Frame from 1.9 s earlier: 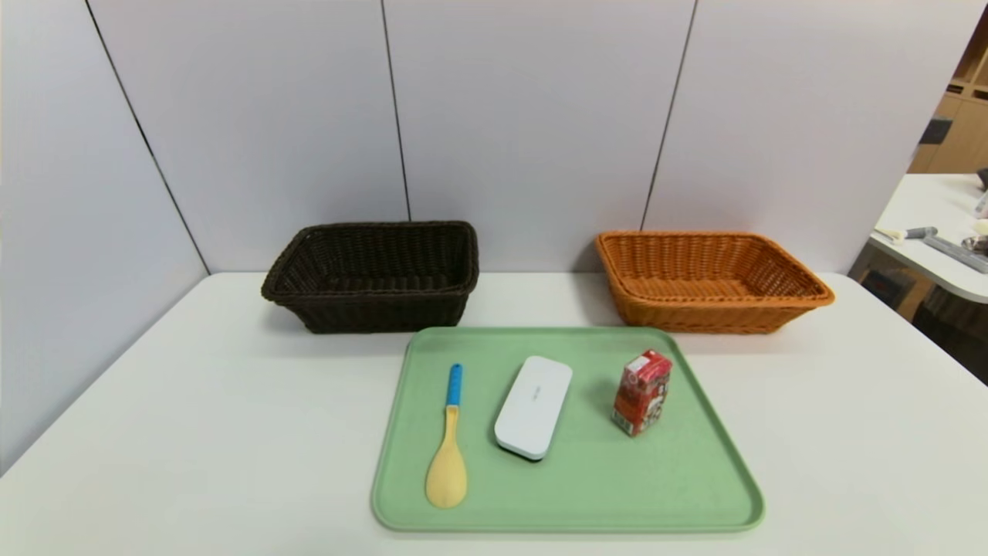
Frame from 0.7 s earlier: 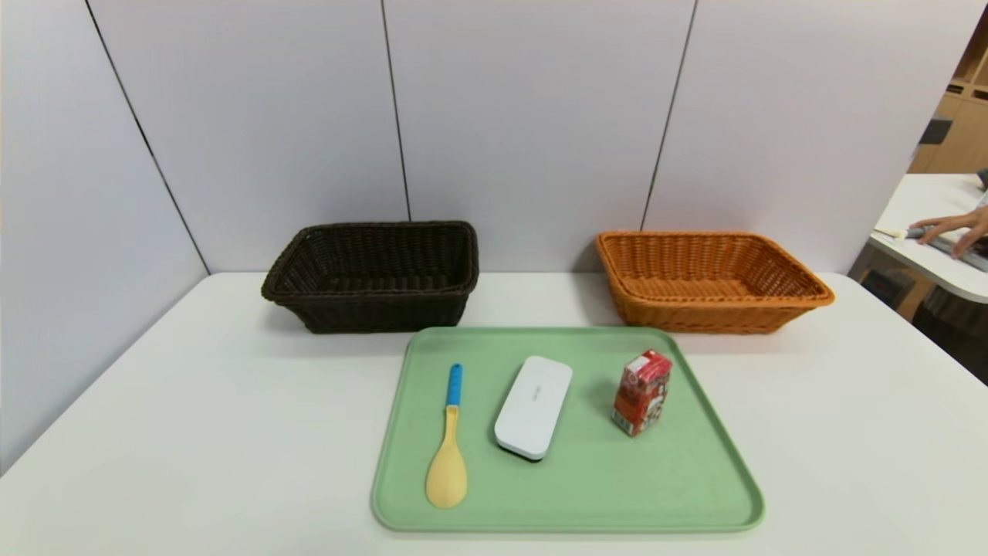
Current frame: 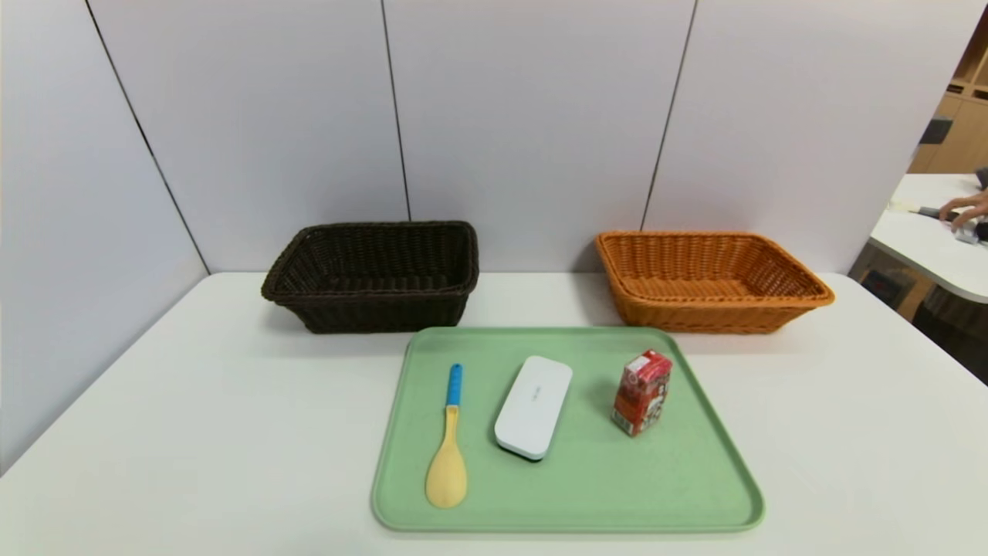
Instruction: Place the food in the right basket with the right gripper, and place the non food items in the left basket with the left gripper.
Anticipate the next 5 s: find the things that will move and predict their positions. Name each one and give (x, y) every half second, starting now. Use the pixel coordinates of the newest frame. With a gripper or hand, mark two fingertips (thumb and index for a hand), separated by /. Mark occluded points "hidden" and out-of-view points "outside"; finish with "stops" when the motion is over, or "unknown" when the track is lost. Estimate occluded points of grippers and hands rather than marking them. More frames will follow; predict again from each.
left gripper: outside outside (80, 511)/(0, 544) (192, 421)/(108, 399) (353, 409)/(333, 403) (473, 407)/(453, 399) (489, 412)/(446, 400) (500, 414)/(438, 402) (499, 414)/(432, 403) (497, 414)/(426, 404) (496, 414)/(422, 405)
right gripper: outside outside (980, 502)/(985, 496) (911, 449)/(914, 443) (823, 387)/(828, 381) (762, 386)/(768, 380) (753, 388)/(759, 382) (748, 390)/(755, 384) (752, 396)/(759, 390) (756, 402)/(762, 396) (760, 408)/(766, 402)
human hand: (953, 229)/(939, 216) (969, 229)/(956, 216) (980, 230)/(962, 218) (985, 227)/(968, 218) outside outside outside outside outside outside outside

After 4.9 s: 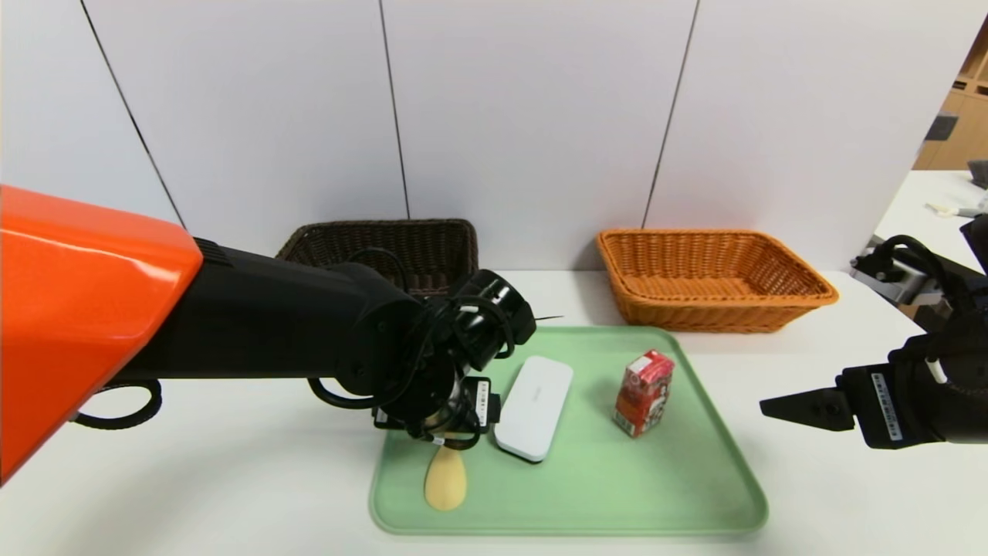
yellow spoon with blue handle: (449, 445) (449, 445) (449, 445) (447, 440) (412, 375) (377, 309) (327, 260) (310, 243) (327, 232) (349, 255) (357, 267)
left gripper: (496, 414)/(421, 405) (502, 412)/(425, 406) (497, 414)/(429, 408) (461, 411)/(444, 408) (428, 350)/(412, 346) (395, 289)/(380, 283) (348, 251)/(335, 243) (332, 242)/(323, 232) (346, 233)/(340, 224) (365, 259)/(360, 248) (373, 270)/(368, 260)
right gripper: (760, 408)/(766, 402) (761, 408)/(767, 402) (763, 409)/(769, 403) (764, 409)/(771, 403) (768, 411)/(774, 405) (772, 413)/(778, 407) (775, 414)/(781, 408) (776, 421)/(782, 415) (778, 431)/(784, 425) stops

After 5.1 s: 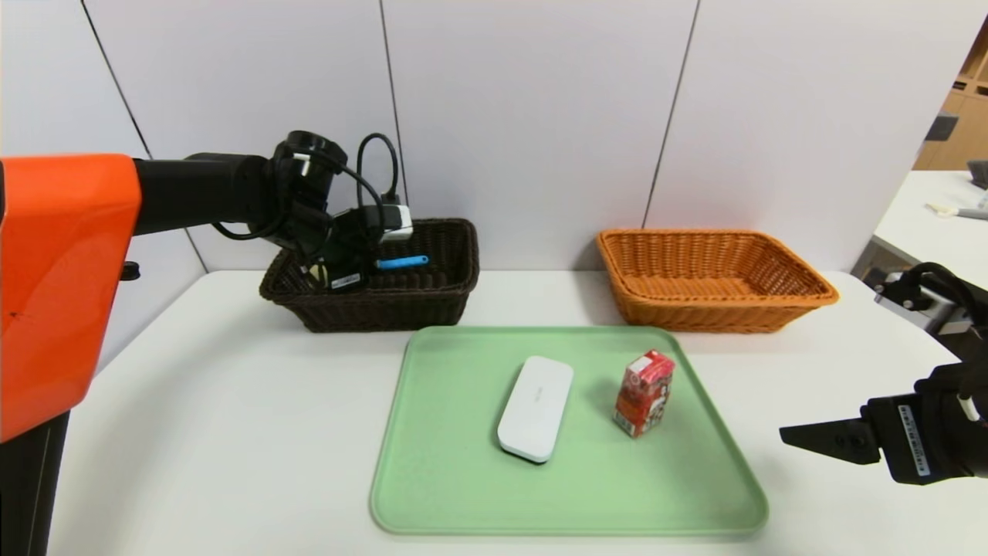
yellow spoon with blue handle: (358, 269) (364, 283) (367, 292) (367, 292) hidden hidden hidden hidden hidden (367, 292) hidden
left gripper: (374, 272)/(369, 261) (377, 280)/(362, 255) (373, 256)/(346, 230) (386, 239)/(349, 219) (441, 278)/(395, 260) (514, 334)/(456, 318) (570, 385)/(499, 368) (584, 410)/(501, 390) (581, 418)/(502, 398) (571, 420)/(505, 403) (553, 399)/(496, 384)
right gripper: (780, 436)/(786, 429) (781, 436)/(787, 429) (785, 434)/(791, 428) (790, 431)/(796, 425) (794, 433)/(800, 426) (800, 439)/(807, 432) (808, 448)/(814, 440) (813, 456)/(817, 448) (817, 459)/(821, 452) (820, 462)/(825, 454) (823, 460)/(829, 453)

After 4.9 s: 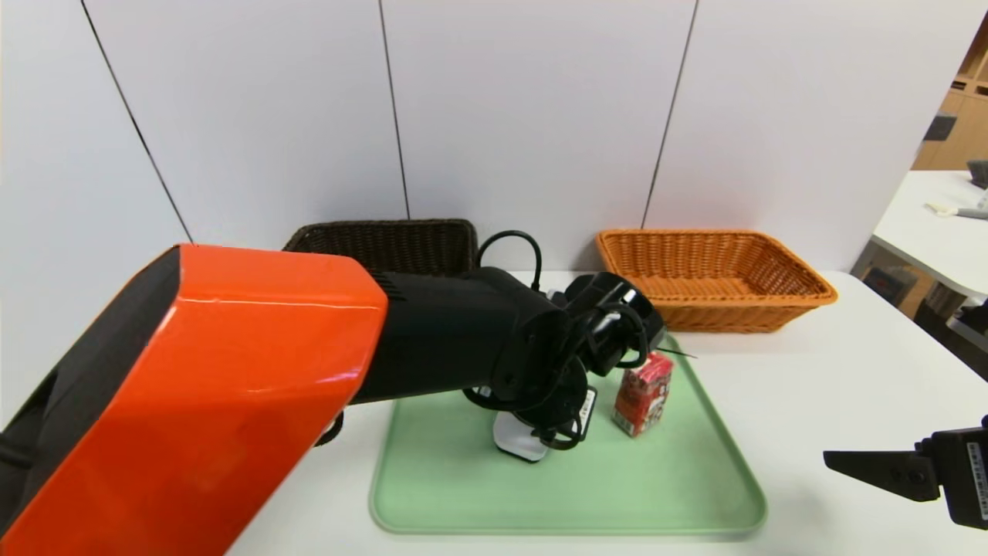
white rectangular case: (534, 408) (466, 296) (370, 210) (355, 220) (362, 242) (371, 258) (375, 280) stops
left gripper: (562, 414)/(505, 400) (497, 301)/(441, 283) (395, 224)/(358, 193) (369, 238)/(348, 206) (371, 261)/(361, 227) (379, 275)/(365, 241) (387, 276)/(358, 241) (401, 309)/(376, 281) (415, 341)/(393, 322) (428, 373)/(410, 362) (438, 405)/(421, 396)
right gripper: (823, 460)/(829, 453) (826, 462)/(830, 454) (826, 466)/(831, 459) (822, 478)/(828, 470) (824, 487)/(830, 480) (821, 491)/(827, 485) (821, 491)/(827, 483) (796, 466)/(825, 450) (770, 441)/(823, 416) (742, 417)/(817, 384) (688, 412)/(753, 380)

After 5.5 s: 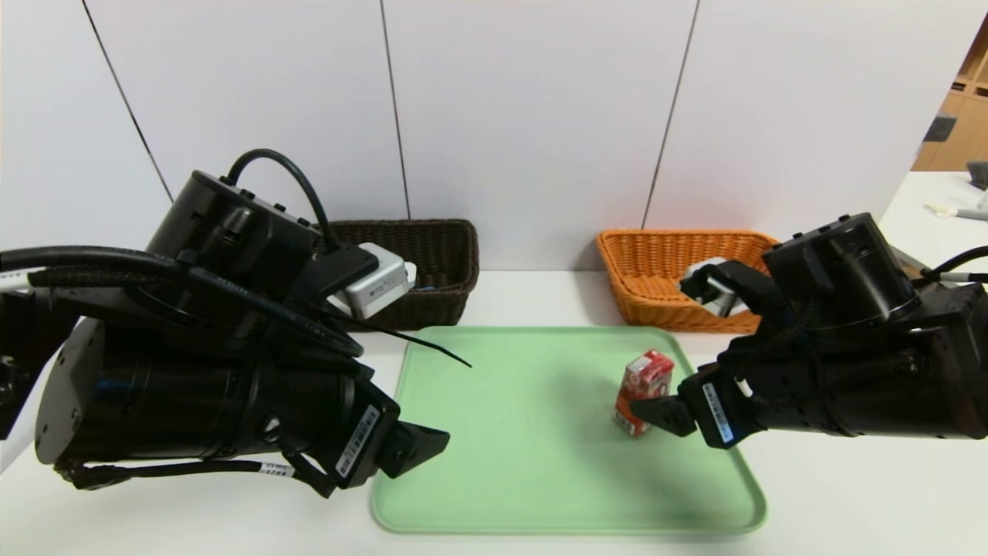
red drink carton: (642, 392) (642, 392) (642, 392) (642, 392) (640, 387) (655, 311) (696, 247) (717, 234) (709, 258) (694, 262) (688, 263)
left gripper: (449, 439)/(432, 432) (451, 440)/(434, 434) (453, 442)/(436, 436) (454, 443)/(437, 437) (453, 443)/(436, 437) (451, 445)/(434, 438) (452, 445)/(435, 439) (453, 444)/(436, 438) (453, 446)/(436, 440) (452, 446)/(435, 440) (425, 405)/(408, 399)
right gripper: (630, 406)/(685, 375) (618, 409)/(675, 377) (607, 412)/(664, 379) (602, 411)/(654, 381) (617, 396)/(650, 379) (632, 319)/(667, 306) (673, 253)/(707, 243) (695, 238)/(725, 230) (686, 259)/(717, 251) (682, 265)/(714, 248) (689, 246)/(722, 230)

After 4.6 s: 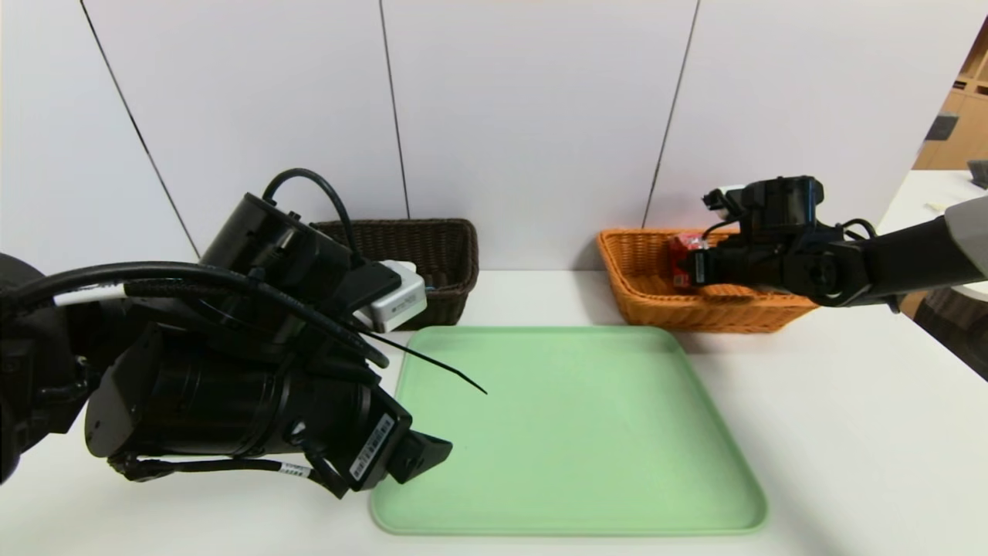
left gripper: (452, 446)/(435, 440) (418, 394)/(402, 388) (306, 321)/(293, 315) (192, 343)/(182, 337) (103, 437)/(95, 431) (14, 530)/(7, 525) outside outside outside outside outside
right gripper: (681, 266)/(713, 247) (691, 241)/(724, 226) (751, 251)/(771, 242) outside outside outside outside outside outside outside outside

